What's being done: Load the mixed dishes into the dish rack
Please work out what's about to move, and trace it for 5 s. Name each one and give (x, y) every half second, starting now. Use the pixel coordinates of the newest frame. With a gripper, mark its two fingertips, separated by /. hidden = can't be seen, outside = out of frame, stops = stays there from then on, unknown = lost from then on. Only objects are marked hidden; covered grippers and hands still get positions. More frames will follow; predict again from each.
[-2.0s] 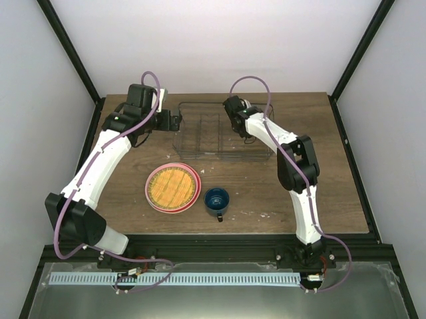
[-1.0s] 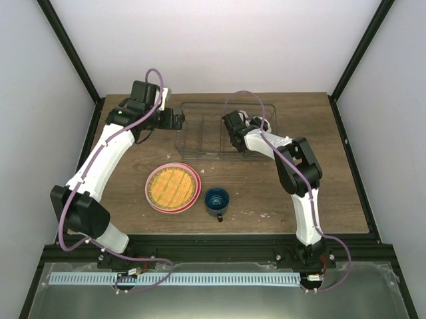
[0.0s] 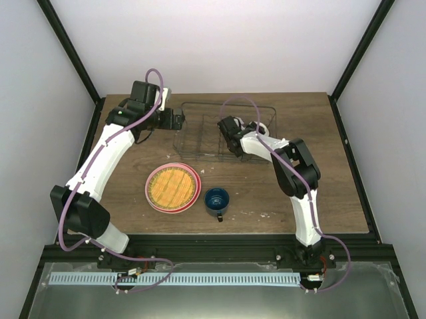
wire dish rack: (226, 132) (225, 132) (225, 132) (225, 132) (224, 133) (223, 134) (222, 135) (218, 137) (215, 140) stops
teal and white bowl: (256, 134) (255, 137) (255, 137) (253, 138) (251, 141) (248, 143) (247, 144) (244, 147) (241, 150) stops
robot's left gripper: (160, 116)/(184, 118) (160, 118)/(184, 120) (160, 119)/(184, 120) (160, 119)/(184, 121) (161, 120)/(185, 122) (161, 122)/(185, 124) (161, 123)/(185, 125) (163, 124)/(186, 126) (165, 130)/(188, 132) stops
robot's right gripper: (253, 141)/(262, 129) (248, 147)/(261, 131) (248, 147)/(261, 131) (245, 148)/(259, 132) (244, 151)/(258, 135) (243, 153)/(258, 136) (242, 154)/(257, 137) (237, 157)/(251, 139) (234, 160)/(248, 142) (225, 160)/(239, 141) (223, 156)/(241, 139)

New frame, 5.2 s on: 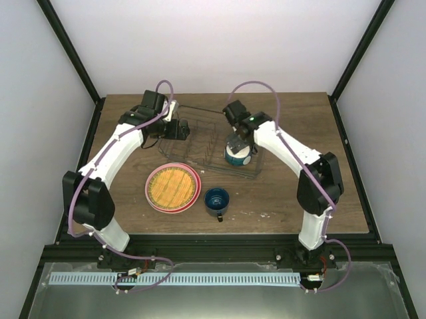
wire dish rack: (214, 141) (214, 141) (215, 141) (215, 140) (222, 135) (225, 133) stops
teal and white bowl: (238, 153) (238, 153) (239, 152) (240, 152) (245, 145) (247, 142) (248, 142) (248, 142) (248, 142) (248, 142) (251, 142)
robot's left gripper: (167, 131)/(189, 132) (150, 126)/(172, 125) (154, 128)/(175, 127) (158, 134)/(179, 132) (169, 137)/(189, 136) (172, 139)/(192, 138) (167, 134)/(188, 133) (167, 123)/(188, 123) (179, 129)/(198, 128) (183, 139)/(201, 137) (184, 139)/(202, 138)
robot's right gripper: (236, 145)/(258, 132) (259, 134)/(283, 129) (263, 134)/(287, 130) (267, 129)/(290, 126) (271, 121)/(293, 116) (271, 117)/(292, 111) (262, 112)/(285, 105) (237, 120)/(260, 109) (231, 131)/(252, 120) (233, 143)/(253, 131) (239, 145)/(258, 132)

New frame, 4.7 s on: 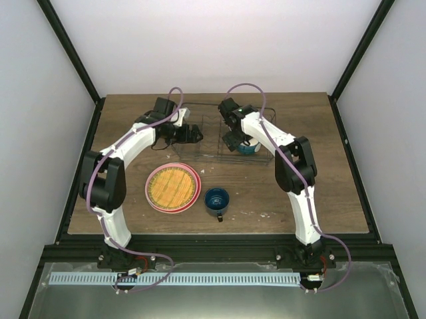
teal and white bowl: (248, 142) (253, 142) (255, 137) stops
dark blue mug: (216, 202) (216, 202) (216, 202) (216, 202) (216, 202) (216, 202) (216, 202) (218, 201) (201, 143) (203, 131) (206, 127)
robot's left gripper: (183, 139)/(202, 137) (184, 139)/(202, 138) (183, 139)/(202, 138) (178, 138)/(198, 140) (189, 174)/(209, 185) (201, 191)/(216, 202) (207, 195)/(213, 200) (211, 196)/(212, 196) (203, 145)/(203, 146) (196, 130)/(196, 130) (198, 124)/(198, 124)
robot's right gripper: (234, 146)/(253, 133) (243, 145)/(260, 131) (245, 139)/(262, 125) (238, 128)/(260, 117) (269, 107)/(295, 108) (273, 117)/(298, 118) (275, 122)/(301, 123) (273, 123)/(299, 124) (258, 117)/(280, 121) (242, 132)/(248, 139) (231, 133)/(232, 139)

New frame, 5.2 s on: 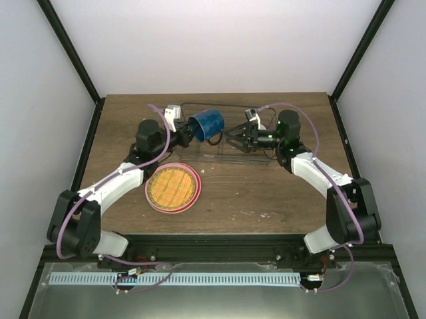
dark blue mug: (207, 126) (210, 126) (210, 125) (211, 122) (226, 114) (236, 116) (240, 128) (239, 133) (236, 142) (232, 145) (231, 145)
robot's left gripper: (199, 122)/(200, 122) (203, 124)/(204, 124) (204, 122)/(205, 122) (201, 125)/(205, 127) (188, 133)/(201, 137) (173, 132)/(193, 137) (171, 134)/(192, 138) (170, 134)/(191, 138) (170, 134)/(191, 139) (165, 143)/(187, 147) (150, 159)/(174, 159)
robot's right gripper: (225, 134)/(226, 141) (218, 134)/(218, 139) (218, 138)/(218, 139) (217, 132)/(217, 133) (231, 122)/(233, 123) (241, 129)/(243, 129) (245, 135)/(248, 136) (245, 142)/(247, 142) (245, 147)/(247, 146) (240, 149)/(246, 145) (243, 146)/(254, 140)

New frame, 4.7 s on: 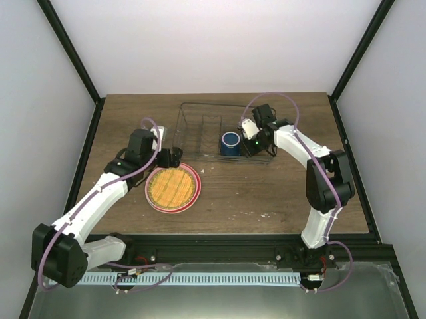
yellow woven plate: (172, 187) (172, 187) (172, 187) (172, 187) (171, 187) (169, 186) (166, 186) (167, 186) (174, 185) (184, 185) (187, 187)
pink plate: (172, 187) (172, 187) (172, 187) (172, 187) (171, 187) (169, 185) (167, 185) (167, 185) (174, 185) (183, 185) (186, 187)
robot's left gripper: (160, 150)/(183, 152) (149, 170)/(173, 169) (151, 183)/(175, 182) (148, 184)/(170, 178) (150, 186)/(171, 181) (146, 185)/(169, 181) (144, 183)/(166, 180) (145, 183)/(168, 182) (153, 185)/(175, 185) (165, 186)/(171, 186) (165, 187)/(166, 187)
robot's right gripper: (240, 152)/(250, 146) (243, 131)/(256, 126) (248, 124)/(263, 121) (250, 124)/(265, 121) (250, 122)/(266, 119) (250, 121)/(265, 118) (247, 121)/(263, 118) (247, 125)/(262, 122) (239, 140)/(250, 138) stops

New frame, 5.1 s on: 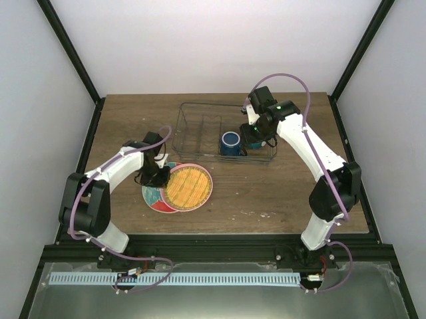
yellow woven plate: (187, 187) (175, 187) (175, 187) (175, 187) (175, 187) (175, 186) (175, 186) (175, 185) (175, 185) (174, 183) (179, 180)
pink plate: (186, 187) (177, 186) stops
robot's left gripper: (165, 187)/(166, 187) (164, 185)/(164, 185) (157, 182)/(165, 182) (159, 181)/(166, 182) (162, 184)/(168, 184) (164, 185)/(170, 185) (165, 185)/(170, 185) (166, 185)/(171, 185) (166, 185)/(171, 185) (163, 183)/(170, 183) (146, 147)/(169, 147)
robot's right gripper: (241, 140)/(253, 138) (241, 140)/(252, 137) (225, 151)/(238, 147) (205, 175)/(216, 170) (194, 182)/(205, 177) (190, 182)/(200, 177) (189, 184)/(199, 179) (189, 185)/(199, 180) (191, 186)/(196, 183) (189, 176)/(190, 176) (191, 173)/(192, 173)

